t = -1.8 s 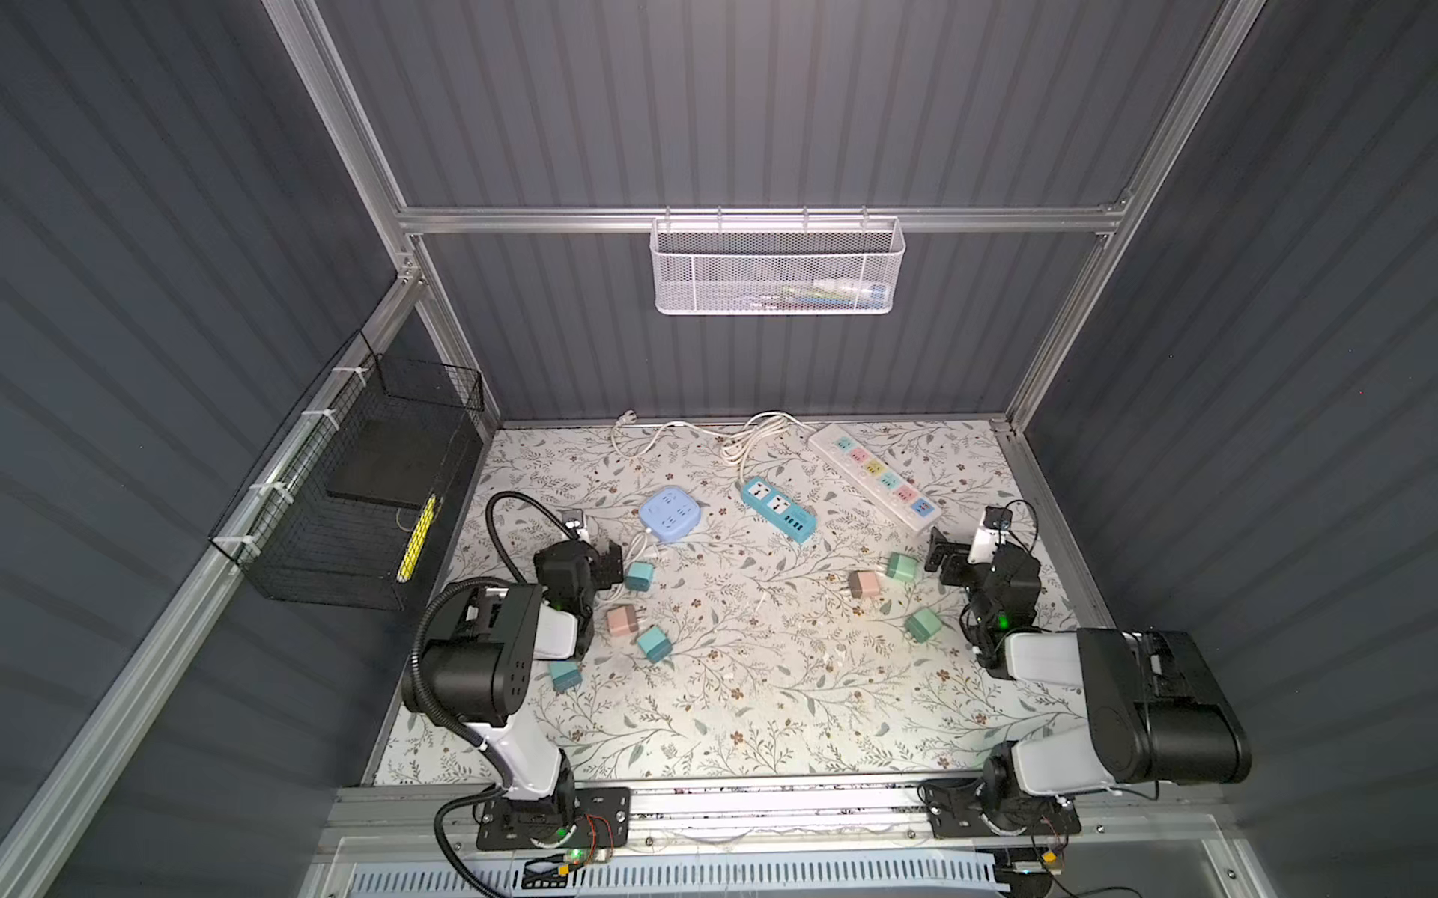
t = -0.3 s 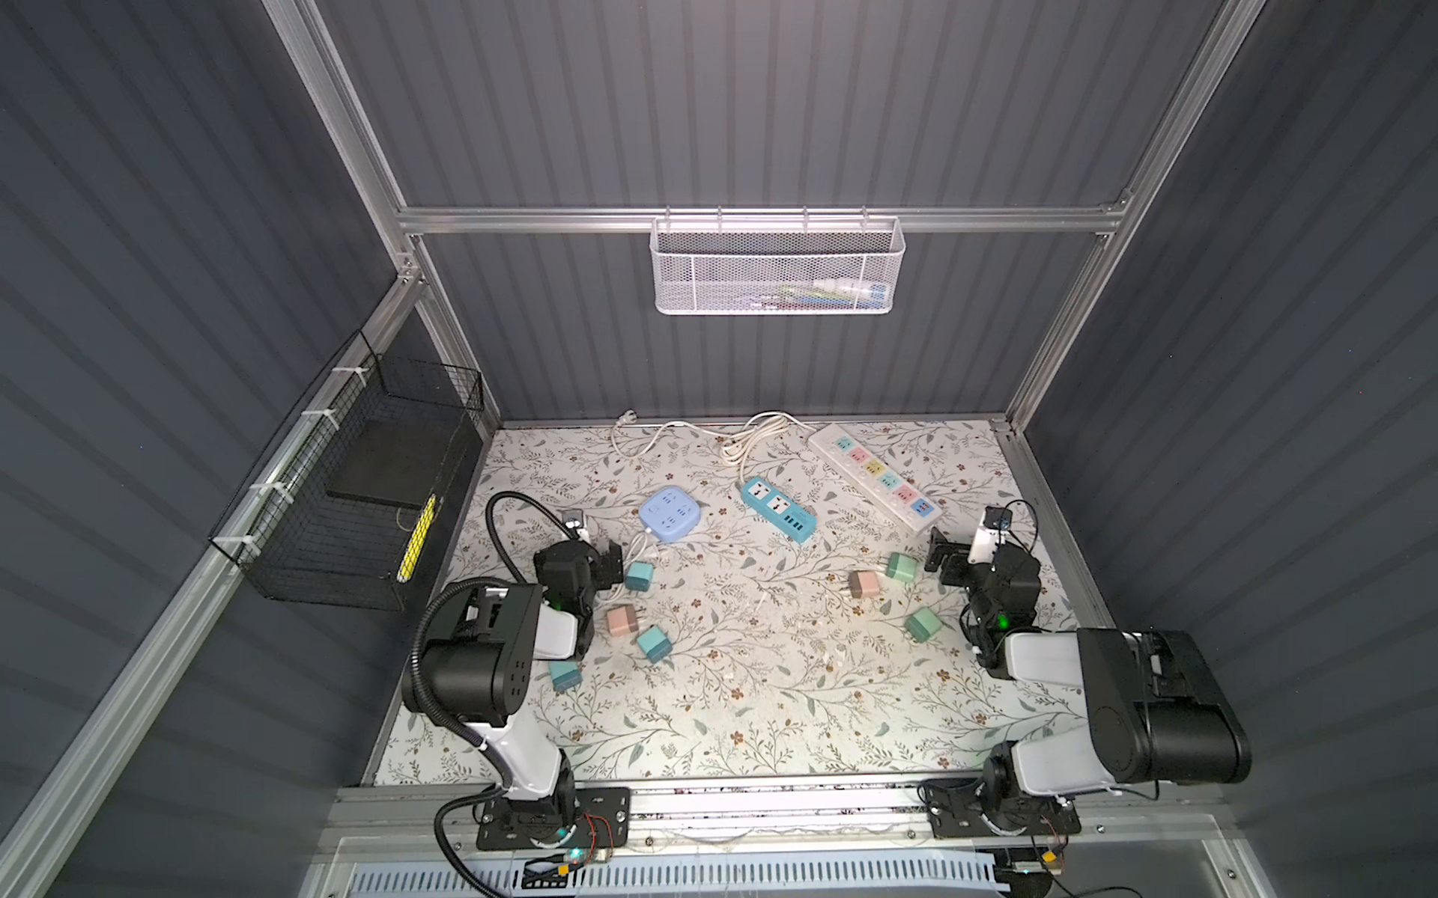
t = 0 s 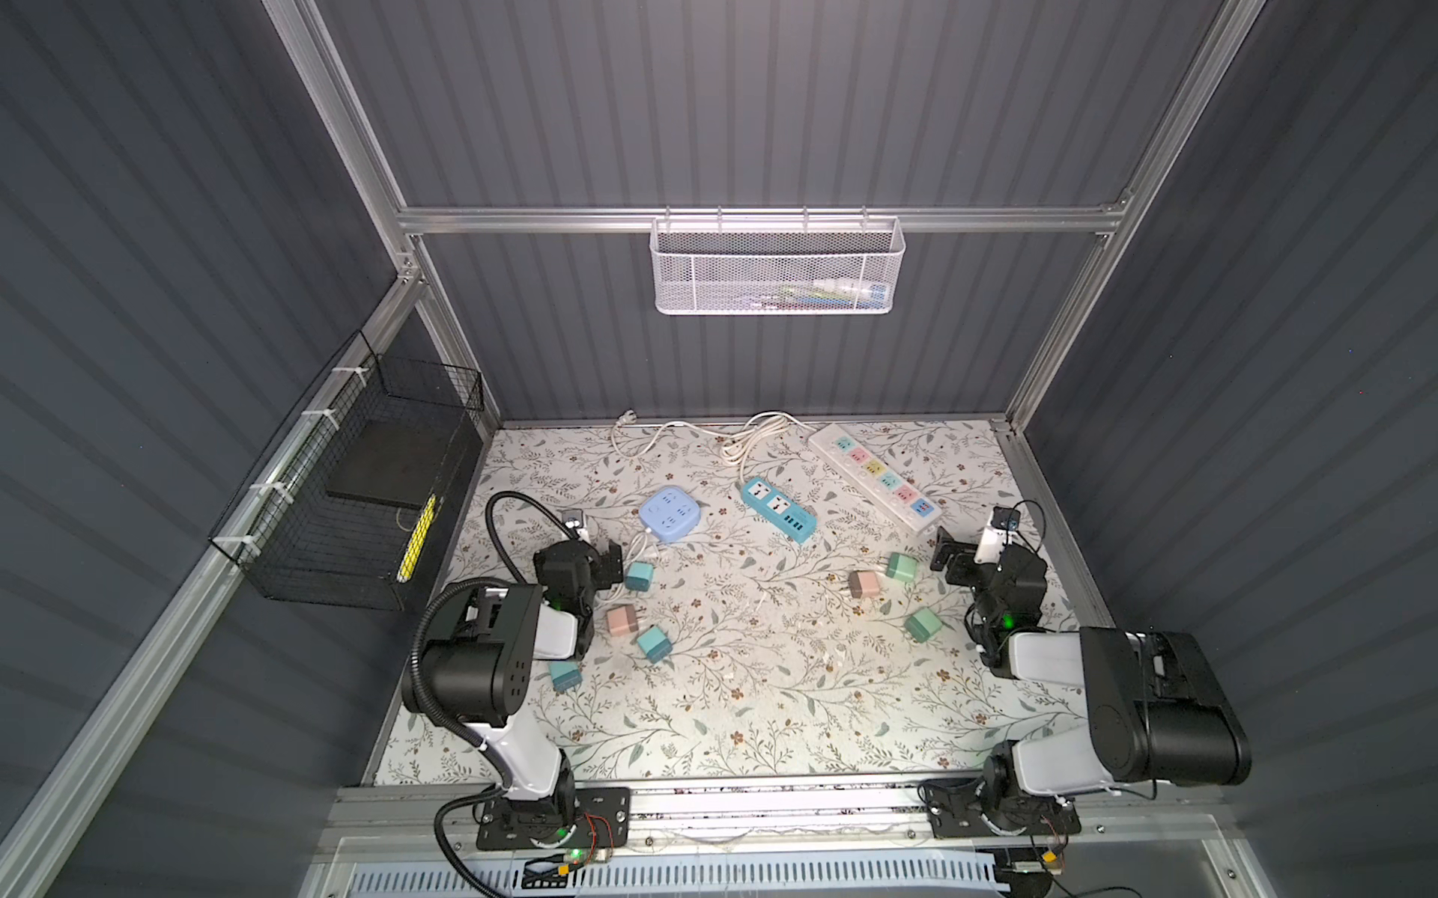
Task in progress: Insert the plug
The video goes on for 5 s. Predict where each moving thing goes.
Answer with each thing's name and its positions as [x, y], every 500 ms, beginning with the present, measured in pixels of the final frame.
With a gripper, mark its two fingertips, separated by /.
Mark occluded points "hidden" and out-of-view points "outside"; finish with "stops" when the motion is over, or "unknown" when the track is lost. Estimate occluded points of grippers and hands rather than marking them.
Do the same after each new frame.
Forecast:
blue power strip: [777, 507] [777, 507] [777, 507] [777, 507] [777, 509] [768, 513] [766, 539] [772, 574] [775, 588] stops
left gripper: [589, 546]/[620, 550] [539, 456]/[578, 451] [573, 457]/[607, 461] [620, 451]/[653, 463] [664, 445]/[696, 463] [685, 445]/[716, 465] [680, 455]/[711, 475] [676, 474]/[707, 496] [675, 489]/[705, 511] [710, 505]/[737, 528] [730, 514]/[755, 539]
right gripper: [930, 563]/[939, 530] [935, 449]/[944, 413] [881, 491]/[896, 461] [826, 511]/[840, 486] [785, 512]/[799, 490] [762, 525]/[780, 510] [759, 555]/[785, 545] [761, 588]/[791, 581] [830, 594]/[855, 579] [903, 595]/[928, 604] [917, 603]/[945, 632]

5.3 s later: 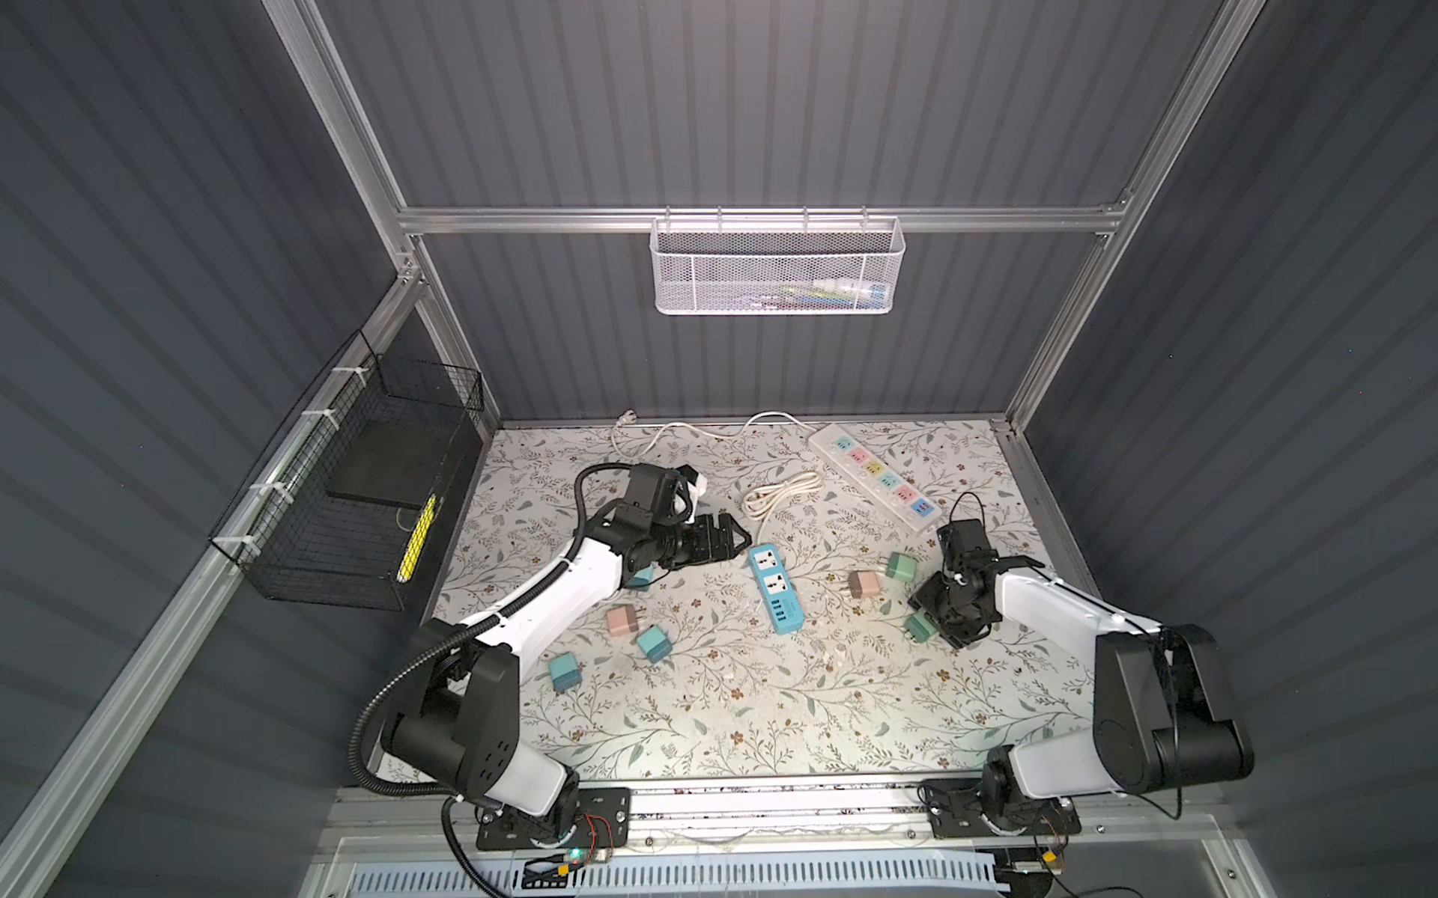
green cube plug: [921, 624] [887, 632] [852, 640] [831, 644] [829, 642] hidden hidden hidden hidden hidden [850, 613]
left gripper: [728, 516]/[753, 541] [724, 524]/[742, 552] [719, 532]/[732, 563] [737, 539]/[742, 575] [795, 558]/[789, 597] [880, 637]/[860, 670] [873, 649]/[855, 679] [865, 644]/[845, 671] [858, 645]/[838, 671] [850, 630]/[840, 655] [847, 602]/[855, 626]
right gripper: [912, 606]/[941, 635] [876, 617]/[905, 644] [840, 627]/[869, 653] [830, 620]/[856, 628] [863, 589]/[883, 562] [911, 584]/[930, 557] [921, 601]/[941, 577] [923, 607]/[942, 585] [923, 608]/[941, 586] [907, 600]/[923, 581] [873, 597]/[886, 579]

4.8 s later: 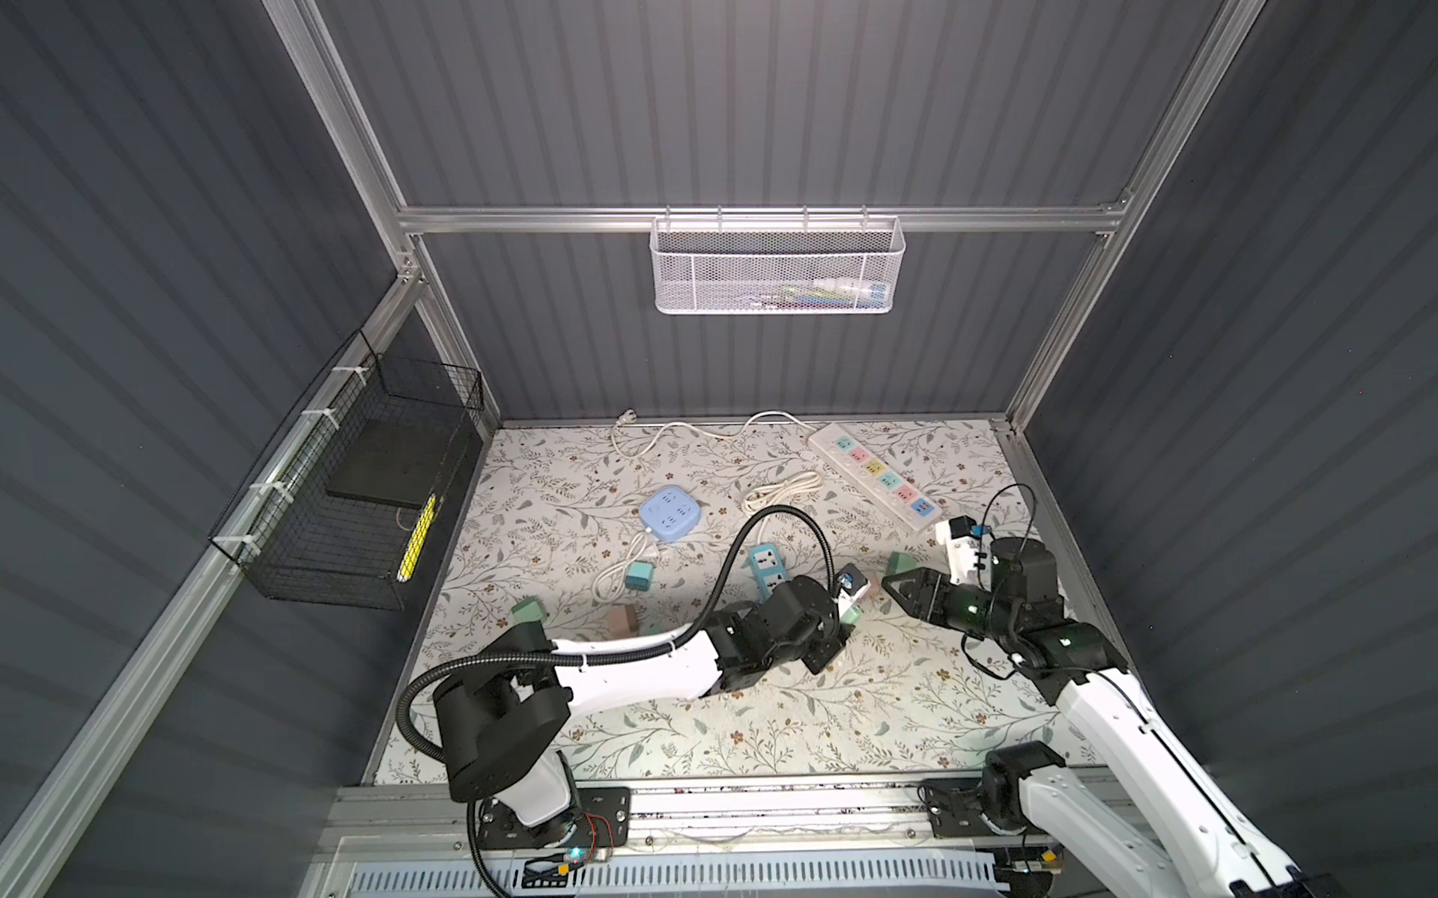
green cube plug: [849, 613] [852, 613] [852, 613] [849, 608] [829, 579] [800, 561] hidden hidden hidden hidden hidden
left gripper: [847, 602]/[854, 626] [847, 602]/[856, 626] [847, 602]/[856, 626] [845, 599]/[856, 626] [741, 580]/[778, 595] [637, 582]/[682, 579] stops
right gripper: [883, 588]/[896, 575] [858, 611]/[870, 586] [852, 617]/[860, 595] [847, 615]/[856, 595] [826, 586]/[826, 566] [794, 569]/[792, 549] [777, 565]/[777, 545] [771, 563]/[771, 543] [768, 568]/[768, 548] stops

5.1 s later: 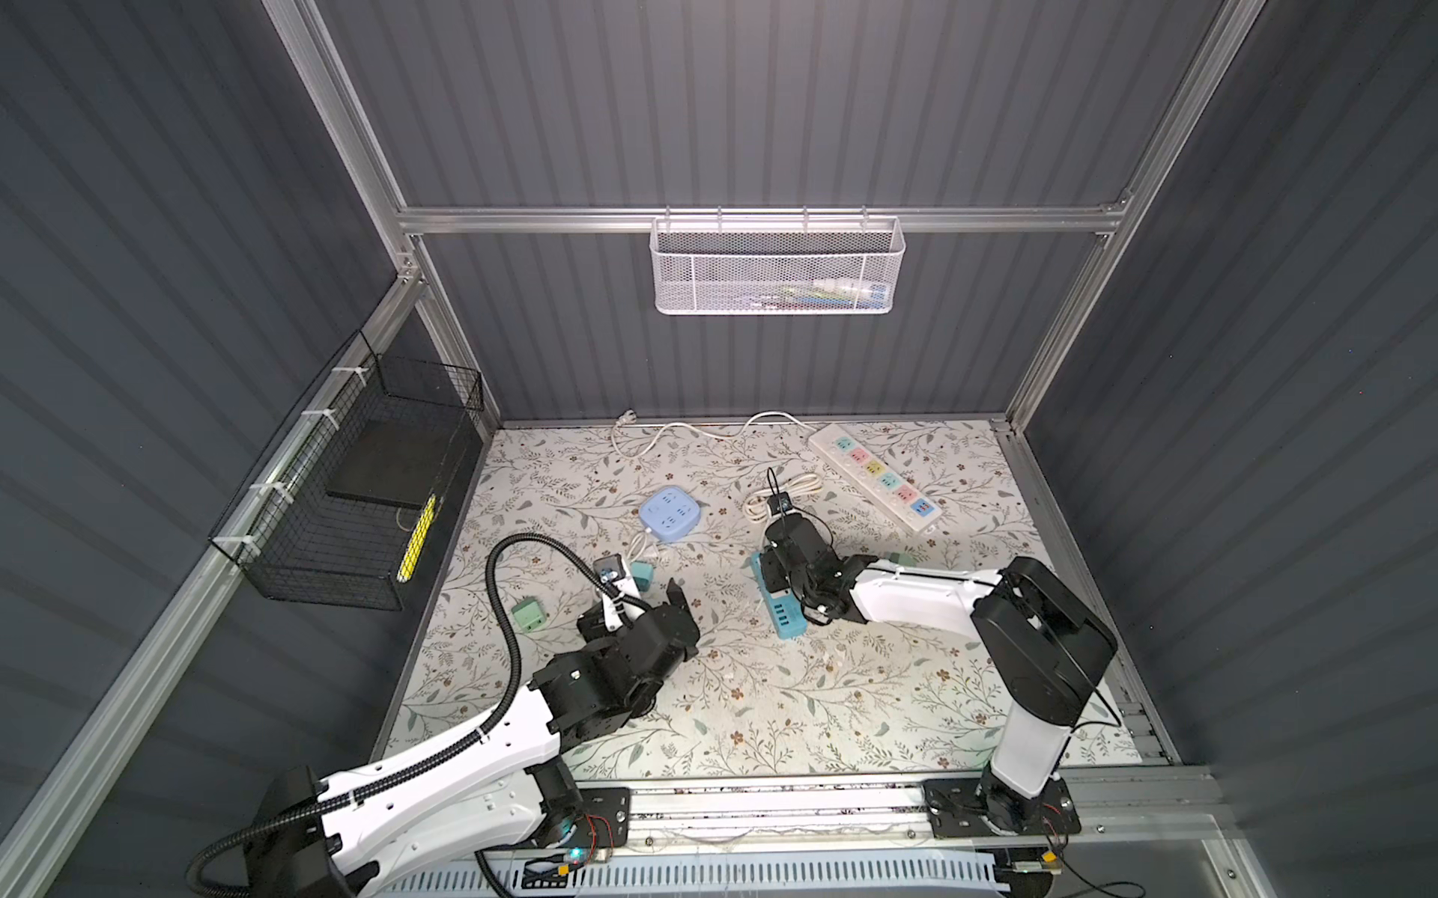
left gripper: [629, 584]/[674, 581] [629, 584]/[674, 581] [625, 584]/[670, 581] [629, 581]/[674, 579] [638, 577]/[683, 577] [649, 572]/[694, 575] [661, 569]/[708, 572] [673, 571]/[718, 581] [685, 574]/[728, 589] stops
right gripper: [764, 577]/[768, 557] [759, 579]/[766, 559] [755, 586]/[762, 563] [759, 570]/[755, 546] [780, 566]/[773, 539] [780, 570]/[773, 545] [790, 558]/[785, 530] [822, 562]/[820, 533] [853, 566]/[855, 536] [860, 579]/[865, 550] [854, 592]/[861, 568]

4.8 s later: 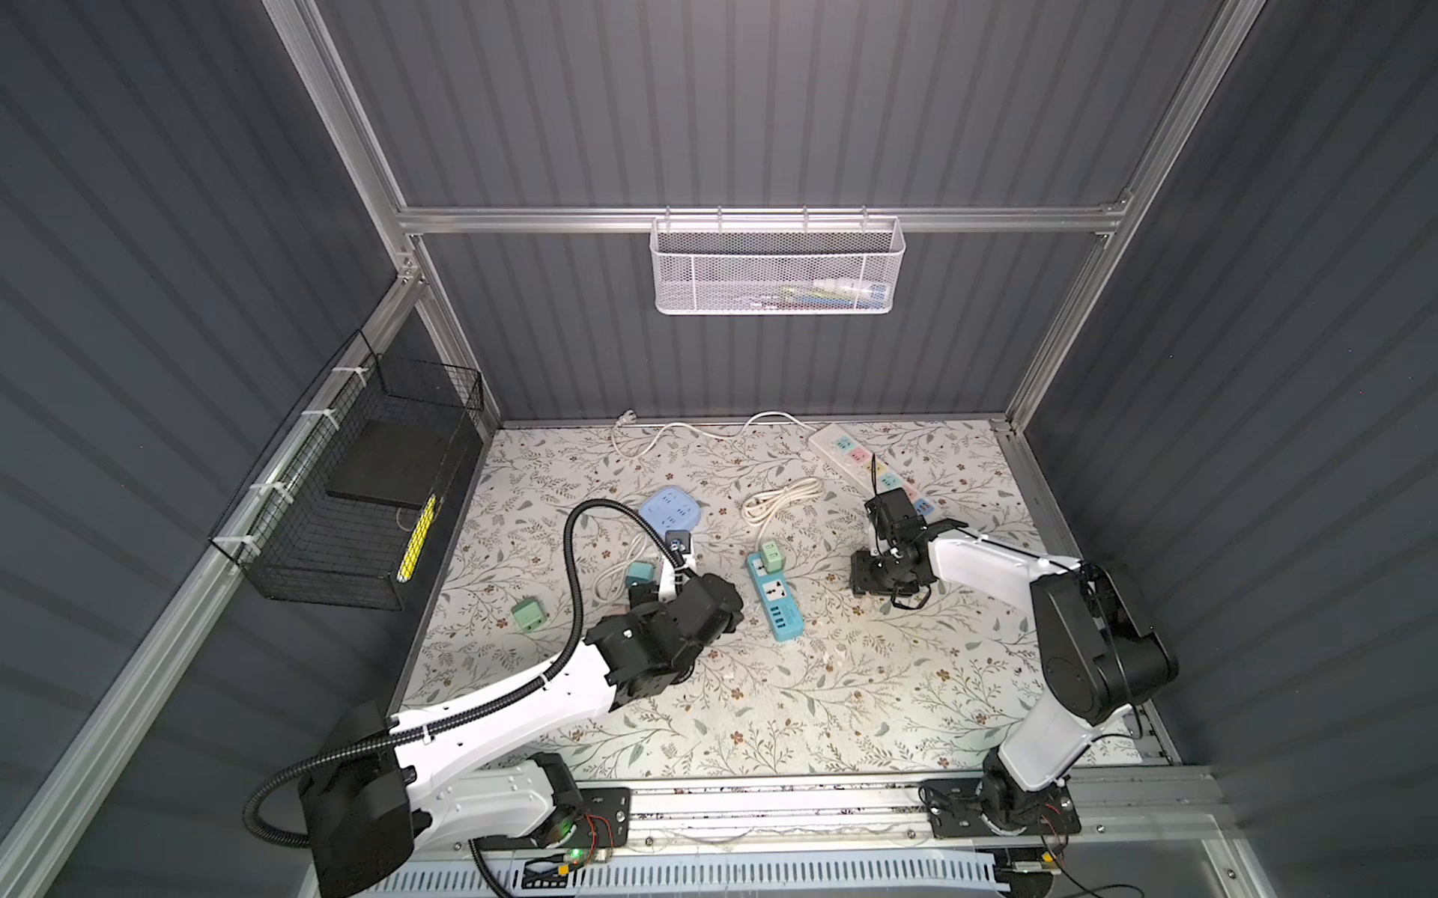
pink cube plug: [863, 584] [863, 584] [843, 595] [801, 620] [759, 645] [739, 658] [739, 658] hidden hidden hidden hidden
left gripper: [694, 575]/[737, 593] [694, 575]/[737, 593] [688, 573]/[730, 590] [665, 565]/[704, 579] [642, 557]/[679, 569] [636, 549]/[672, 560] [722, 604]/[719, 636] [760, 643]/[739, 677] [762, 654]/[740, 681] stops
right gripper: [854, 590]/[860, 566] [856, 596]/[862, 571] [836, 606]/[839, 583] [796, 632]/[792, 606] [756, 658]/[744, 630] [763, 647]/[751, 611] [803, 623]/[797, 586] [817, 616]/[814, 580] stops

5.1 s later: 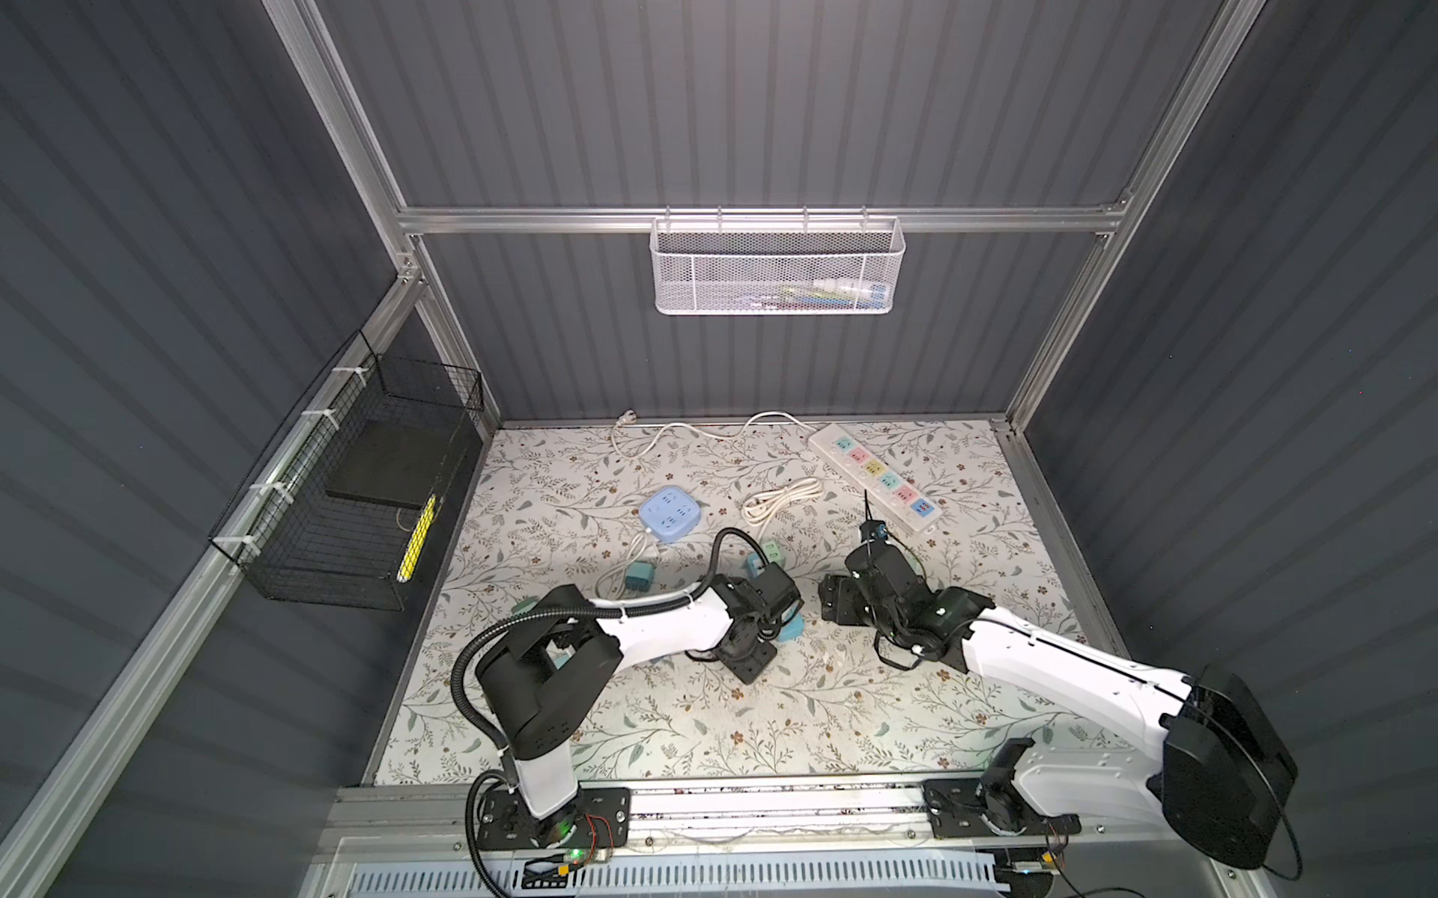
left gripper: [766, 653]/[748, 678] [763, 642]/[751, 667] [757, 595]/[773, 615] [753, 594]/[774, 616] [750, 593]/[775, 617] [689, 592]/[722, 605] [634, 592]/[674, 596] [636, 593]/[676, 597] [634, 591]/[675, 595] stops
right gripper: [822, 617]/[820, 581] [827, 617]/[822, 583] [823, 623]/[809, 596] [801, 616]/[788, 592] [779, 609]/[768, 588] [783, 596]/[773, 572] [794, 592]/[785, 565] [790, 600]/[781, 573] [783, 605]/[776, 578] [773, 615]/[768, 588] [771, 621]/[764, 594]

